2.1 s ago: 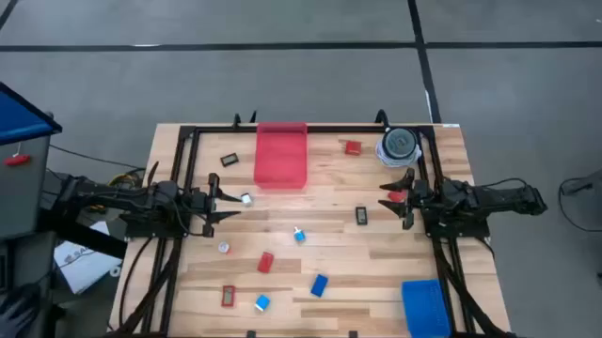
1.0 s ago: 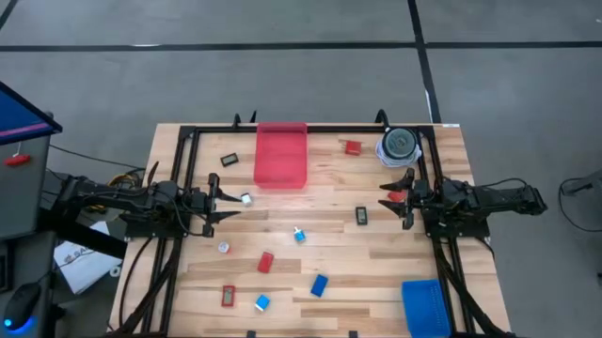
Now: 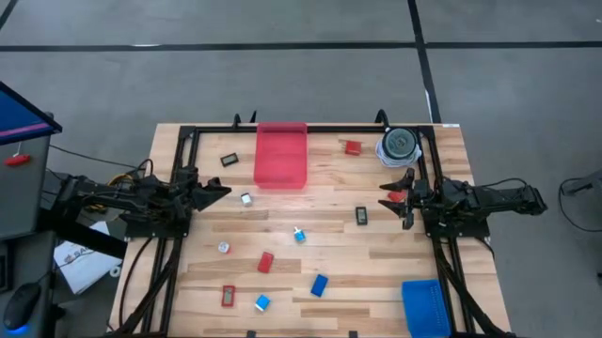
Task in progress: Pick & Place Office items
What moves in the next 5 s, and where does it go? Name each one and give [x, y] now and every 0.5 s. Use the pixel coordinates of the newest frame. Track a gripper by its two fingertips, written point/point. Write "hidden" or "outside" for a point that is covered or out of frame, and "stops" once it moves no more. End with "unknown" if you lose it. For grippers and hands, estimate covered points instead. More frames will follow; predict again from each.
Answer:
robot's left gripper: [232, 190]/[226, 193] [236, 177]/[233, 179] [253, 191]/[252, 191] [259, 202]/[255, 204] [249, 176]/[244, 181] [212, 146]/[209, 154] [209, 144]/[207, 153] stops
robot's right gripper: [378, 200]/[379, 186] [384, 188]/[385, 175] [410, 163]/[400, 161] [405, 172]/[395, 172] [396, 174]/[386, 172] [362, 204]/[369, 206] [354, 204]/[366, 207] [367, 204]/[380, 210] [388, 193]/[401, 200] [391, 193]/[402, 203] [387, 183]/[397, 193]

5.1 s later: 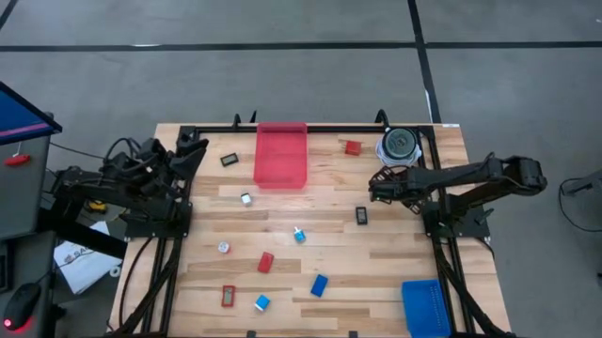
robot's left gripper: [210, 141]/[208, 149] [213, 142]/[211, 150] [213, 145]/[211, 153] [213, 144]/[211, 153] [213, 145]/[211, 153] [213, 146]/[210, 154] [213, 147]/[210, 155] [213, 148]/[210, 157] stops
robot's right gripper: [391, 182]/[402, 192] [397, 183]/[406, 194] [397, 184]/[405, 196] [375, 194]/[384, 205] [350, 186]/[358, 196] [385, 182]/[396, 193] [385, 179]/[395, 190] [392, 184]/[402, 196] [397, 185]/[405, 197] [392, 187]/[402, 201] [391, 179]/[404, 198]

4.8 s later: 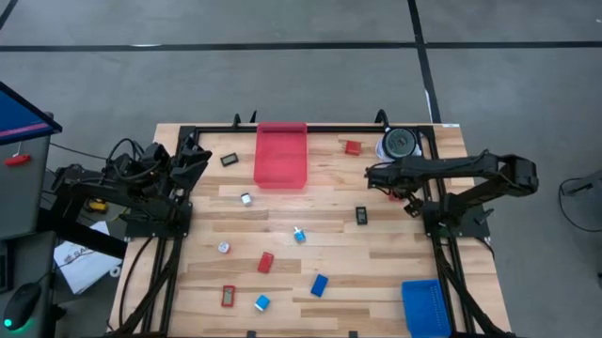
robot's right gripper: [393, 186]/[406, 204] [389, 181]/[400, 200] [390, 186]/[403, 204] [390, 187]/[407, 204] [394, 182]/[408, 200] [392, 187]/[407, 204] [391, 188]/[406, 204] [391, 188]/[404, 203] [391, 191]/[403, 202] [386, 198]/[399, 208] [377, 204]/[391, 214]

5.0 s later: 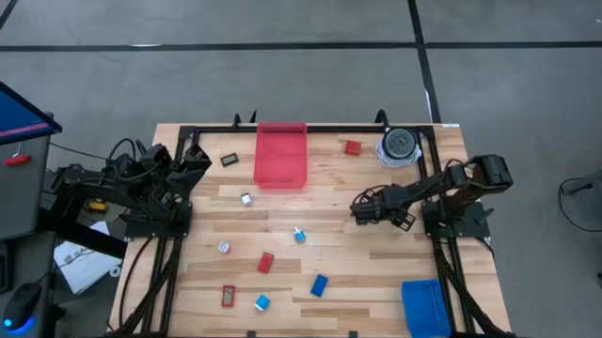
robot's left gripper: [213, 162]/[207, 171] [213, 162]/[206, 171] [213, 162]/[206, 171] [213, 162]/[207, 171] [213, 162]/[207, 171] [214, 161]/[208, 170] [217, 163]/[211, 171] [218, 164]/[212, 173] [223, 167]/[216, 175] [221, 169]/[214, 177] [221, 172]/[213, 181]
robot's right gripper: [377, 204]/[391, 214] [383, 188]/[395, 199] [389, 188]/[401, 200] [395, 189]/[406, 200] [397, 187]/[408, 200] [389, 180]/[399, 192] [394, 180]/[406, 191] [402, 181]/[409, 187] [404, 180]/[409, 184] [365, 199]/[369, 201] [342, 208]/[346, 208]

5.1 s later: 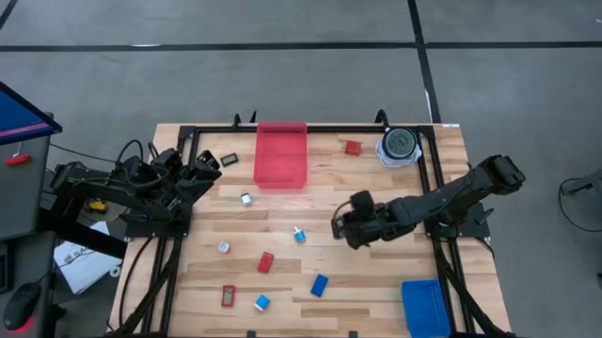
red rectangular stamp: hidden hidden hidden [368, 203] [368, 203] [368, 203] [369, 204] hidden hidden hidden [286, 161]
robot's left gripper: [221, 173]/[213, 182] [220, 174]/[213, 184] [219, 175]/[213, 185] [219, 176]/[213, 186] [219, 176]/[213, 186] [219, 173]/[212, 183] [218, 173]/[211, 183] [218, 173]/[211, 183] [224, 179]/[218, 189] stops
robot's right gripper: [341, 219]/[345, 217] [367, 207]/[371, 206] [375, 205]/[380, 204] [358, 197]/[376, 191] [356, 200]/[373, 195] [359, 203]/[375, 199] [361, 204]/[371, 203] [319, 188]/[329, 185] [294, 162]/[302, 155] [284, 171]/[288, 162] [287, 169]/[290, 159]

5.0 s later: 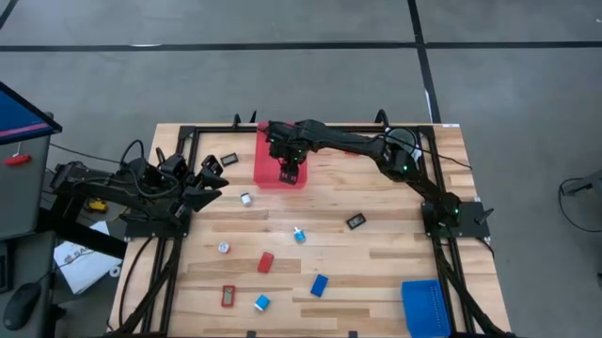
red square stamp: [353, 147] [353, 147] [353, 147] [353, 147] [353, 147] [353, 147] [353, 147] hidden hidden hidden [293, 151]
robot's right gripper: [287, 169]/[290, 159] [288, 169]/[294, 154] [321, 137]/[332, 126] [340, 134]/[346, 120] [344, 137]/[350, 123] [357, 150]/[363, 137] [351, 153]/[357, 141] [354, 159]/[360, 146] [354, 159]/[359, 151] [341, 149]/[348, 141] [293, 163]/[300, 156]

